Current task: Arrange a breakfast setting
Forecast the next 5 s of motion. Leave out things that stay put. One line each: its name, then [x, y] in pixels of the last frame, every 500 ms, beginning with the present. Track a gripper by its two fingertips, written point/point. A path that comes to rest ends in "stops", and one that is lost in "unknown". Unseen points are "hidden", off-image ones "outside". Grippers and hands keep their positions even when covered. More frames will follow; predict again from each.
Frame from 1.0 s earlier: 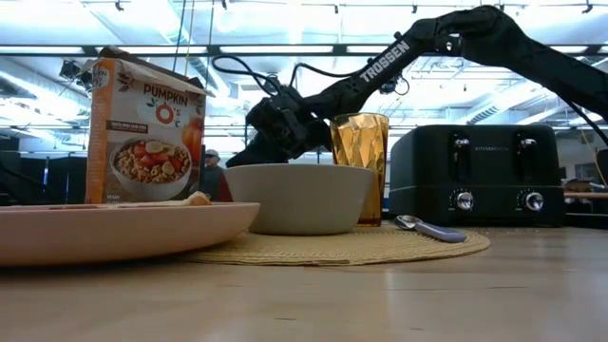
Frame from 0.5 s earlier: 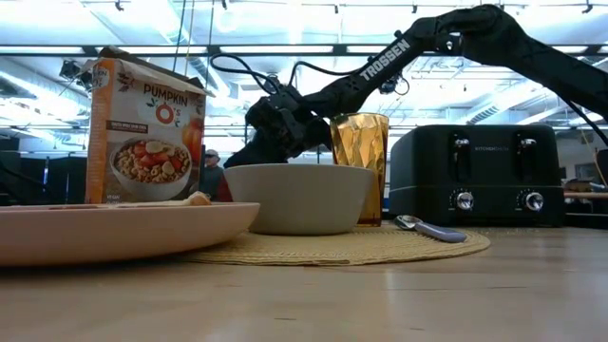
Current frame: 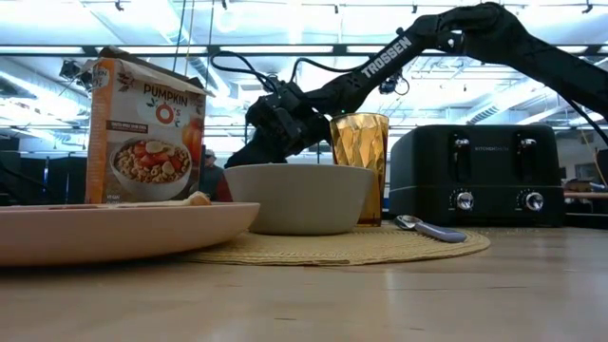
robot's right gripper: [229, 159]/[226, 165] [229, 161]/[228, 161] [227, 142]/[227, 142] [231, 160]/[231, 160] [231, 157]/[227, 163] [233, 131]/[228, 138] [254, 32]/[251, 37] outside outside outside [466, 2]/[464, 6]

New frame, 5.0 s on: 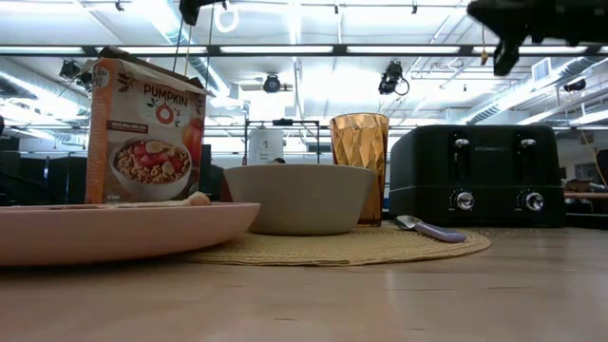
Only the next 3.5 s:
robot's left gripper: outside outside [229, 21]/[228, 20] [203, 55]/[202, 54] [164, 76]/[163, 75] [136, 74]/[133, 73] [149, 72]/[146, 71] [149, 79]/[146, 78]
robot's right gripper: [466, 2]/[464, 6] [489, 18]/[486, 22] [482, 53]/[479, 56] [479, 92]/[476, 94] stops

